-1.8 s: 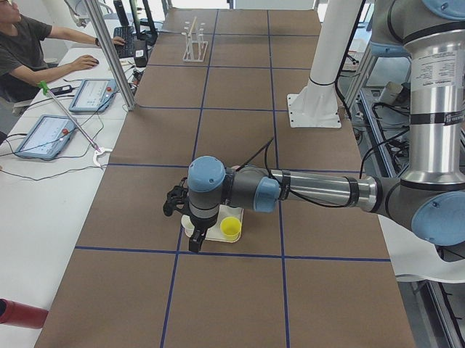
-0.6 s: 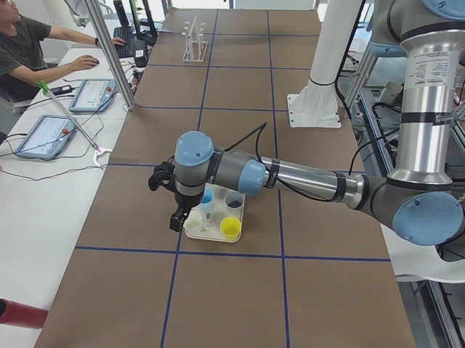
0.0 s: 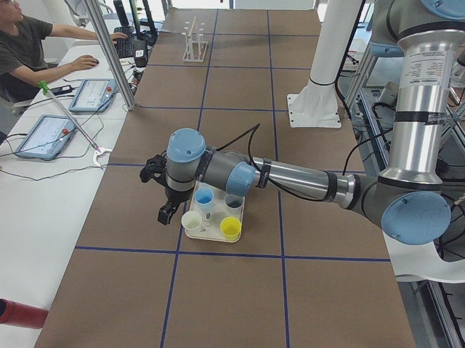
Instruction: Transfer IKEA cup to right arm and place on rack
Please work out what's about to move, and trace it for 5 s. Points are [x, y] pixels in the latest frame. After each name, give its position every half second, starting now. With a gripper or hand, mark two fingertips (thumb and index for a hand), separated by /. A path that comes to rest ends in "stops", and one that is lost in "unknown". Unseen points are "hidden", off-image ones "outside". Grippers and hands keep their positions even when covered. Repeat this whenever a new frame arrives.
white cup: [192, 223] [192, 223] [192, 223] [192, 223] [192, 223] hidden hidden hidden hidden [149, 186] [151, 149]
robot's left gripper: [168, 222]/[184, 201] [170, 231]/[182, 209] [176, 236]/[185, 213] [179, 235]/[187, 213] [182, 235]/[189, 215] [185, 235]/[191, 218] [187, 231]/[191, 223] [189, 227]/[190, 227] [174, 220]/[174, 219] [146, 195]/[146, 194] [143, 154]/[143, 154]
robot's right gripper: [222, 4]/outside [219, 1]/outside outside outside outside outside outside outside outside outside [190, 1]/[194, 2]

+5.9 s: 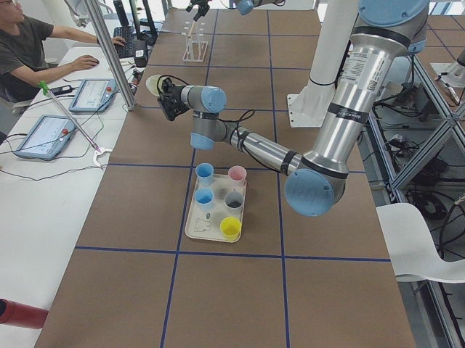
white cup: [155, 85] [164, 66] [171, 53] [178, 45] [184, 43] [190, 43] [194, 42] [196, 41] stops
hand on the left: [93, 59]/[99, 62] [93, 59]/[99, 62] [93, 59]/[99, 62] [93, 59]/[99, 62] [93, 59]/[99, 62] [93, 59]/[99, 62] [93, 59]/[99, 62] [81, 54]/[87, 57] [67, 49]/[73, 51] outside outside
hand on the right: [119, 44]/[125, 42] [119, 44]/[125, 42] [119, 44]/[125, 42] [119, 44]/[125, 42] [119, 44]/[125, 42] [107, 47]/[112, 45] [65, 54]/[70, 57] outside outside outside outside
robot's left gripper: [161, 96]/[161, 95] [174, 71]/[173, 70] [177, 59]/[177, 59] [186, 50]/[185, 50] [192, 52]/[192, 51] [195, 50]/[195, 50] [200, 48]/[200, 48] [203, 47]/[203, 47] [205, 46]/[204, 46] stops
robot's right gripper: [188, 12]/[194, 20] [193, 22]/[199, 34] [197, 27]/[203, 41] [198, 28]/[203, 43] [197, 30]/[202, 44] [196, 31]/[202, 45] stops

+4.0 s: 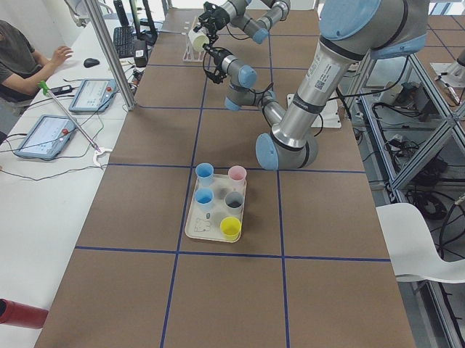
robot's left gripper: [204, 46]/[204, 45] [206, 45]/[206, 45] [206, 45]/[206, 45] [209, 47]/[204, 43] [213, 51]/[202, 40] [212, 49]/[204, 36] [209, 53]/[204, 35] [208, 57]/[205, 37] [209, 64]/[207, 43] stops
robot's right gripper: [195, 33]/[200, 47] [195, 32]/[200, 47] [194, 32]/[200, 47] [193, 35]/[198, 46] [189, 30]/[194, 41] [179, 18]/[182, 26] [175, 5]/[179, 6] outside outside [199, 10]/[203, 2] [200, 15]/[203, 7]

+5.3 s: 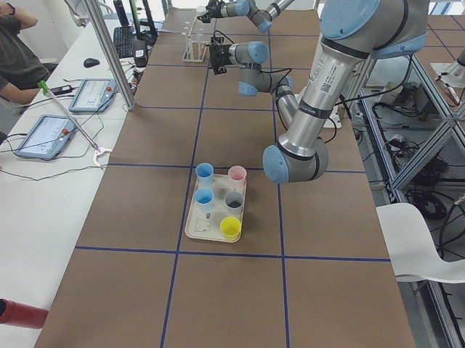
white cup: [202, 13] [202, 14] [201, 15] [201, 15] [201, 15] [202, 16] [202, 17] [203, 22] [203, 30] stops
hand on the right: [3, 14]/[0, 9] [3, 15]/[0, 11] [3, 17]/[0, 13] [3, 18]/[0, 14] [4, 19]/[0, 14] [20, 30]/[20, 29] [38, 43]/[43, 45] outside outside outside outside
robot's left gripper: [209, 67]/[207, 47] [209, 67]/[207, 47] [210, 67]/[208, 46] [210, 66]/[208, 46] [210, 67]/[208, 46] [210, 67]/[208, 46] [210, 67]/[208, 47] [210, 67]/[208, 47] [210, 66]/[208, 45] [211, 69]/[210, 48] [207, 95]/[209, 75]

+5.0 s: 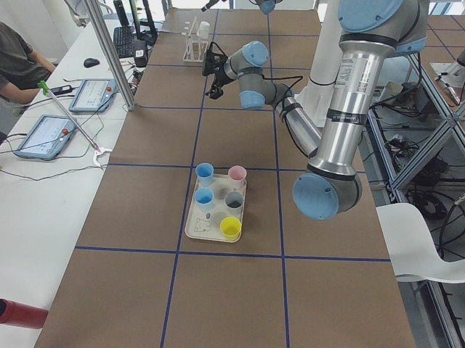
light blue cup: [204, 199] [204, 199] [204, 199] [204, 199] [204, 199] [204, 199] [204, 199] [204, 199] [202, 199] [181, 189] [161, 180]
robot's left gripper: [207, 95]/[209, 75] [201, 131]/[209, 114] [189, 173]/[203, 157] [176, 196]/[190, 181] [179, 205]/[193, 189] [188, 210]/[201, 194] [191, 209]/[201, 197] [194, 207]/[200, 199] [197, 203]/[199, 201] [196, 198]/[196, 197] [166, 193]/[167, 192]

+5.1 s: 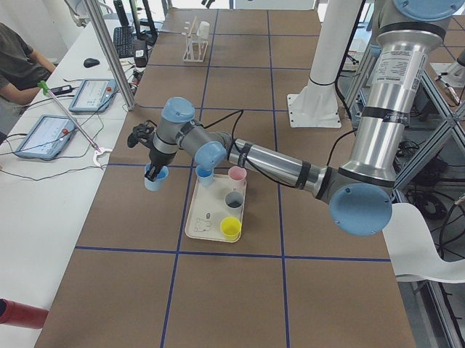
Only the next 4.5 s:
light blue cup: [155, 178] [165, 134] [176, 91] [185, 59] [191, 46] [196, 37] [199, 38] [202, 39] [205, 38] [207, 35]
robot's left gripper: [155, 183]/[155, 183] [138, 135]/[138, 134] [162, 97]/[162, 96] [190, 68]/[190, 67] [200, 49]/[200, 49] [203, 44]/[202, 43] [207, 47]/[206, 47] [211, 47]/[211, 47] [212, 46]/[211, 46] [215, 43]/[214, 43]
robot's right gripper: [203, 6]/[207, 9] [200, 4]/[204, 8] outside/[200, 7] outside/[199, 13] [197, 5]/[203, 22] [203, 13]/[208, 32] [205, 20]/[210, 38] [204, 22]/[208, 40] stops

